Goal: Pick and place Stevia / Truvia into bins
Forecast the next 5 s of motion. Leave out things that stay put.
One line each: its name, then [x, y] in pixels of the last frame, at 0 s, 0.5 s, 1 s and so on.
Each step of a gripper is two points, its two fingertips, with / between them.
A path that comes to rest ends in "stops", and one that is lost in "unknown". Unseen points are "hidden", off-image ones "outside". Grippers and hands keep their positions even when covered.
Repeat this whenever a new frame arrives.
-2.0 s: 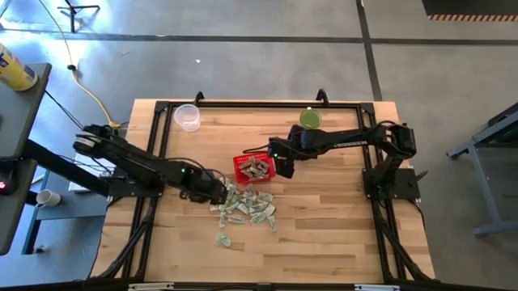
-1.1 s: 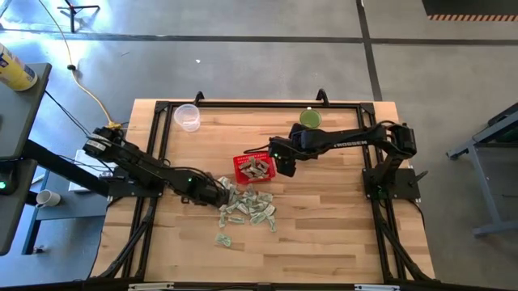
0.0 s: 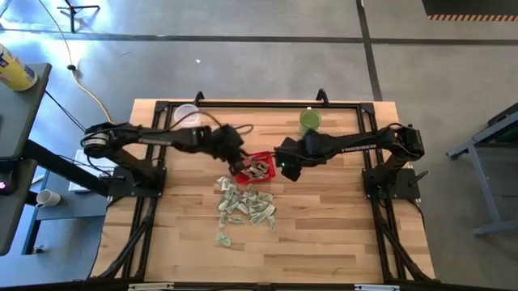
green sweetener packet: [272, 223] [272, 223] [272, 223] [272, 223] [272, 223] hidden hidden hidden hidden [256, 170] [256, 170]
robot's left gripper: [244, 159]/[245, 161] [237, 161]/[240, 167] [217, 182]/[221, 190] [205, 187]/[208, 195] [196, 182]/[198, 190] [194, 181]/[196, 189] [197, 179]/[199, 187] [205, 179]/[207, 187] [208, 186]/[212, 192] [216, 179]/[220, 185] [219, 182]/[227, 183]
robot's right gripper: [294, 160]/[302, 148] [297, 163]/[306, 151] [299, 189]/[301, 175] [285, 214]/[287, 199] [268, 228]/[278, 216] [270, 227]/[279, 219] [283, 223]/[283, 223] [269, 175]/[270, 175] [254, 166]/[258, 160] [276, 167]/[280, 151] [286, 155]/[293, 141]

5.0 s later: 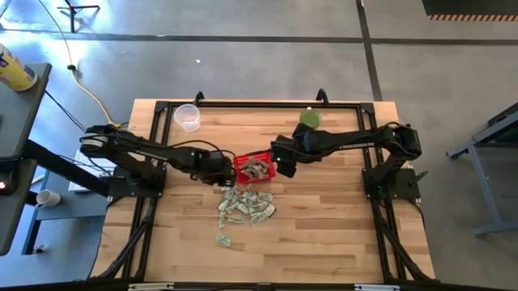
green sweetener packet: [224, 184] hidden hidden [215, 179] [214, 179] [213, 179] [212, 177] [210, 173] stops
robot's left gripper: [219, 182]/[227, 183] [219, 188]/[226, 191] [216, 182]/[217, 182] [224, 162]/[226, 165] [221, 168]/[227, 180] [223, 174]/[227, 184] [223, 172]/[225, 177] [239, 163]/[240, 164] [260, 159]/[261, 160] [231, 160]/[235, 174] [205, 166]/[214, 174]
robot's right gripper: [286, 155]/[293, 141] [290, 158]/[296, 143] [283, 158]/[291, 144] [290, 150]/[301, 138] [293, 151]/[302, 137] [298, 149]/[307, 135] [297, 148]/[306, 134] [303, 152]/[311, 137] [307, 153]/[316, 138] stops

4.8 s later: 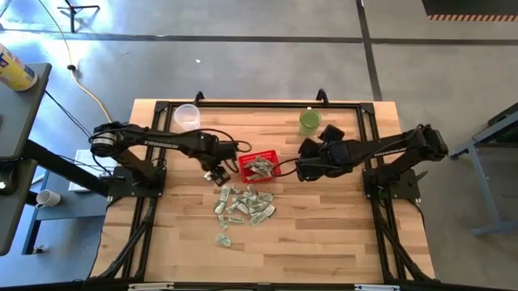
green sweetener packet: [210, 173] hidden hidden hidden hidden hidden hidden [258, 169] stops
robot's left gripper: [210, 166]/[218, 175] [203, 169]/[212, 178] [210, 166]/[214, 170] [244, 156]/[244, 157] [253, 165]/[256, 170] [227, 179]/[230, 189] [204, 194]/[206, 205] [201, 195]/[202, 206] [204, 191]/[207, 201] stops
robot's right gripper: [308, 153]/[318, 138] [307, 153]/[316, 138] [306, 154]/[316, 139] [306, 154]/[316, 139] [307, 156]/[316, 141] [289, 185]/[293, 168] [274, 222]/[280, 207] [276, 227]/[275, 210] [274, 220]/[268, 205] [273, 219]/[268, 205] [280, 212]/[280, 211]

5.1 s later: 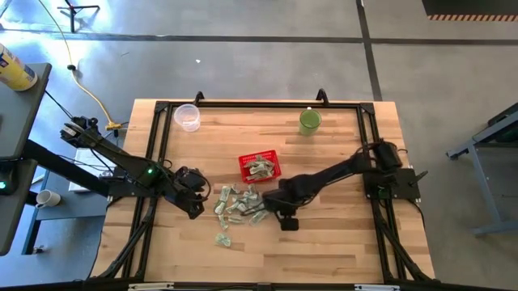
green sweetener packet: [225, 193] [225, 193] hidden hidden hidden hidden hidden [265, 170] [265, 170] [265, 170] hidden
robot's left gripper: [204, 190]/[208, 200] [206, 186]/[210, 196] [201, 186]/[209, 192] [215, 188]/[223, 192] [220, 190]/[228, 194] [220, 183]/[222, 185] [232, 174]/[233, 175] [260, 164]/[261, 167] [238, 152]/[243, 162] [207, 161]/[211, 169] [200, 173]/[205, 181]
robot's right gripper: [282, 212]/[282, 211] [268, 169]/[270, 165] [269, 171]/[273, 160] [285, 174]/[291, 162] [285, 177]/[292, 166] [285, 177]/[292, 166] [288, 178]/[295, 166] [294, 188]/[299, 176] [288, 195]/[291, 183] [268, 208]/[270, 195] [266, 203]/[269, 193]

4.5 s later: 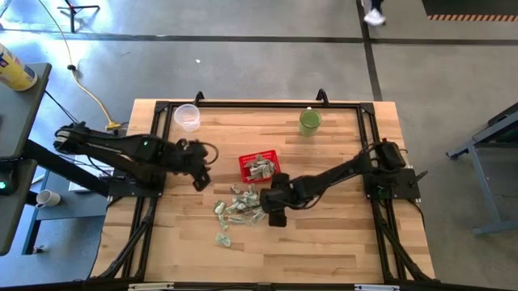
robot's left gripper: [207, 161]/[211, 169] [200, 173]/[205, 181] [200, 170]/[205, 177] [204, 170]/[209, 177] [204, 170]/[210, 178] [205, 168]/[210, 175] [205, 167]/[210, 174] [204, 169]/[210, 176] [216, 176]/[222, 180] [226, 187]/[228, 195] [236, 184]/[232, 193]
robot's right gripper: [268, 208]/[270, 195] [266, 203]/[269, 193] [271, 203]/[272, 202] [263, 167]/[264, 166] [261, 163]/[265, 158] [261, 164]/[261, 164] [257, 170]/[257, 170] [251, 172]/[251, 172] [269, 178]/[276, 167] [286, 179]/[295, 166] [292, 185]/[300, 171]

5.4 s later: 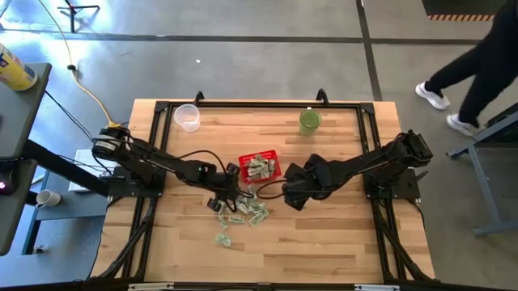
green sweetener packet: [219, 208] [219, 208] [219, 208] [219, 208] [219, 208] hidden hidden hidden hidden hidden [257, 171]
robot's left gripper: [238, 188]/[234, 196] [235, 185]/[232, 190] [236, 177]/[236, 179] [256, 157]/[256, 164] [218, 173]/[222, 186] [213, 201]/[222, 208] [214, 199]/[223, 207] [215, 205]/[221, 211] [214, 197]/[215, 199] [243, 175]/[243, 176] [250, 160]/[252, 163]
robot's right gripper: [294, 186]/[302, 172] [294, 186]/[303, 172] [295, 183]/[303, 169] [300, 181]/[307, 167] [295, 184]/[302, 169] [285, 180]/[293, 167] [284, 183]/[293, 170] [286, 182]/[294, 169] [287, 187]/[298, 175] [304, 202]/[316, 191] [307, 196]/[316, 182]

